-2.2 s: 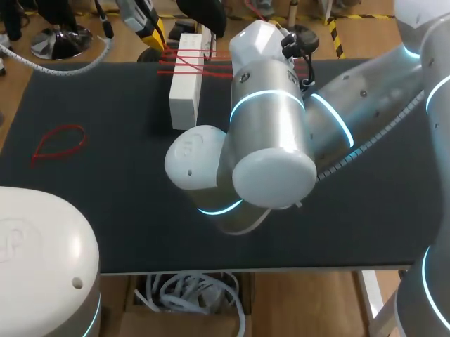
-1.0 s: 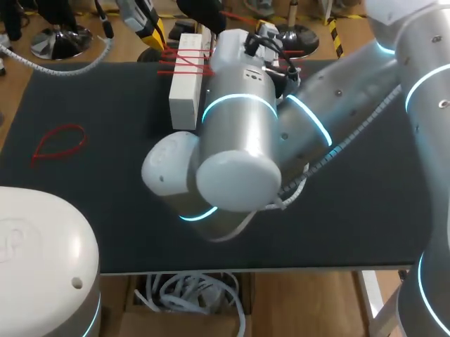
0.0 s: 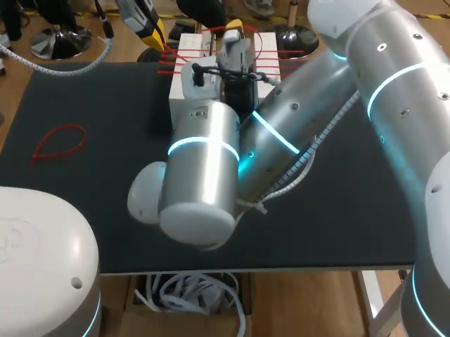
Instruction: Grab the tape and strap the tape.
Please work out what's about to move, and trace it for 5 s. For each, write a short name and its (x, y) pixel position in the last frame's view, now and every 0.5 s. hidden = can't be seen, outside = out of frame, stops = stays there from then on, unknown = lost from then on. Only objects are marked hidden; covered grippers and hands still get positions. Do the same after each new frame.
red zip tie: (219, 49) (211, 48) (206, 49) (204, 50) (202, 51) (201, 52) (200, 53) (198, 54) (196, 55) stops
robot's right gripper: (239, 28) (225, 25) (213, 30) (207, 32) (203, 34) (202, 34) (198, 35) (193, 37) (185, 38) (181, 39) (175, 39)

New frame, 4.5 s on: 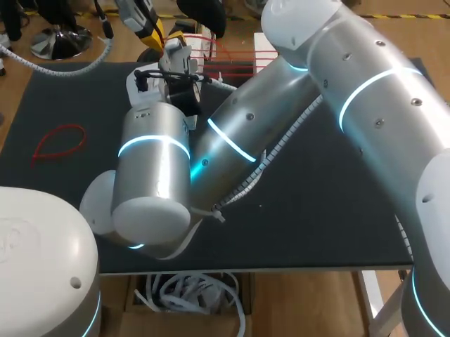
red zip tie: (195, 56) (195, 56) (195, 55) (196, 54) (196, 54) (197, 54) (198, 54) (198, 54) (178, 69) (127, 98) (76, 116)
robot's left gripper: (161, 42) (160, 42) (160, 42) (161, 42) (161, 42) (161, 42) (161, 42) (161, 42) (146, 56) (97, 88) (41, 113)
robot's right gripper: (181, 39) (175, 39) (173, 39) (177, 38) (184, 40) (214, 32) (259, 20) (278, 18) stops

